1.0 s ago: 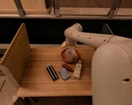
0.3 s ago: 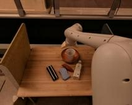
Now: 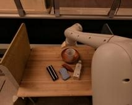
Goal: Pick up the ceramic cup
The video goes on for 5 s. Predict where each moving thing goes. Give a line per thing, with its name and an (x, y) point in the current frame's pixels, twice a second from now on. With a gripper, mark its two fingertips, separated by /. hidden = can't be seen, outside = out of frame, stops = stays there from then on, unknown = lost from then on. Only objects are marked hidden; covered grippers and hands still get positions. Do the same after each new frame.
white ceramic cup: (70, 54) (70, 54) (70, 54) (70, 54) (71, 55) (71, 55) (71, 54) (71, 54) (74, 45) (67, 45) (61, 49)
robot's right gripper: (62, 48)/(75, 47) (62, 48)/(75, 47) (62, 48)/(75, 47) (59, 51)/(71, 48) (57, 53)/(70, 51) (58, 55)/(70, 53) (62, 56)/(67, 55) (67, 53)/(68, 53) (71, 44)/(72, 44) (61, 45)/(62, 44) (58, 48)/(58, 48)

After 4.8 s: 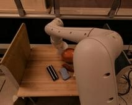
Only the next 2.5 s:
white ceramic cup: (62, 48) (60, 50) (58, 52) (57, 55) (57, 56) hidden
robot's right gripper: (57, 48)/(58, 48) (58, 48)/(58, 48) (53, 50)/(54, 50) (51, 54)/(52, 53) (48, 56)/(55, 53) (46, 56)/(57, 51)

